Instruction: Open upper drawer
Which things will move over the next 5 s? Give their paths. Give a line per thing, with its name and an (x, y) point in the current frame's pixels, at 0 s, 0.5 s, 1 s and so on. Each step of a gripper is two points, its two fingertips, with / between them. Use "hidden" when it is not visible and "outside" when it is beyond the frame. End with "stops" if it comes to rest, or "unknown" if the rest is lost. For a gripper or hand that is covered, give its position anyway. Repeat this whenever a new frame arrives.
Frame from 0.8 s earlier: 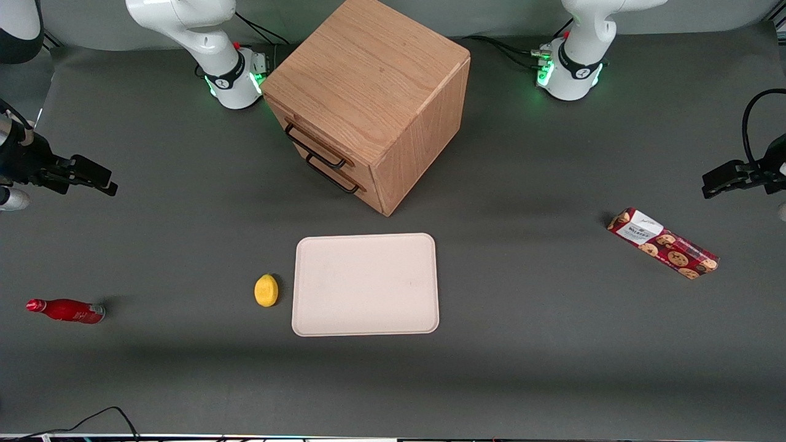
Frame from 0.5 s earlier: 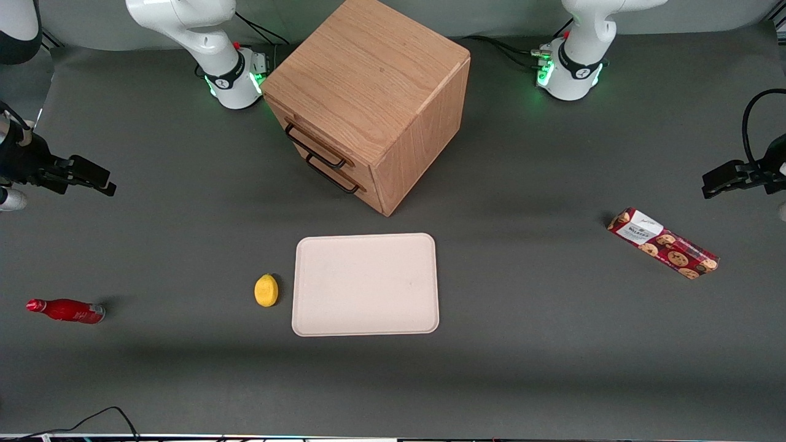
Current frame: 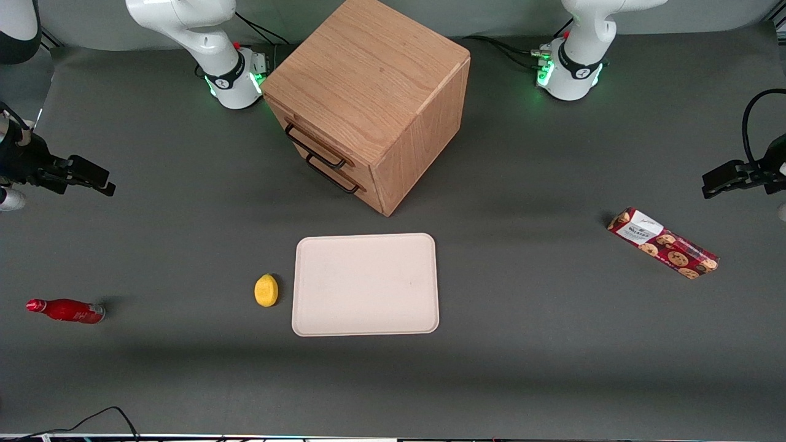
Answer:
gripper: (68, 191)/(112, 192) (80, 188)/(125, 188) (159, 167)/(205, 154) (231, 137)/(274, 114) (262, 133)/(300, 105) (270, 153)/(301, 125) (280, 167)/(308, 140) (283, 171)/(311, 146) (286, 173)/(312, 148) (289, 178)/(315, 155) (287, 184)/(312, 159)

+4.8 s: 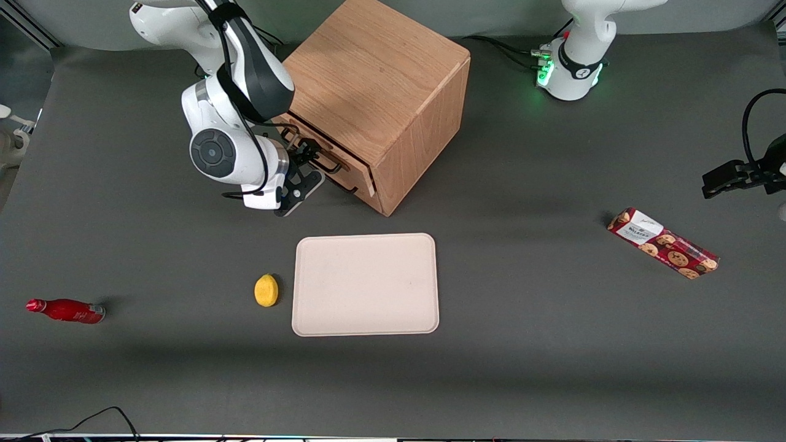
wooden upper drawer with black handle: (355, 113) (343, 126) (332, 139) (320, 152) (309, 165) (300, 174) (294, 180) stops
gripper: (289, 180)/(315, 156) (278, 195)/(302, 169) (268, 214)/(292, 187) (255, 231)/(278, 203) (243, 245)/(266, 216) (236, 255)/(259, 225) (228, 264)/(249, 232) (224, 268)/(245, 236) (217, 264)/(241, 232) (182, 234)/(216, 207) (151, 186)/(196, 175)

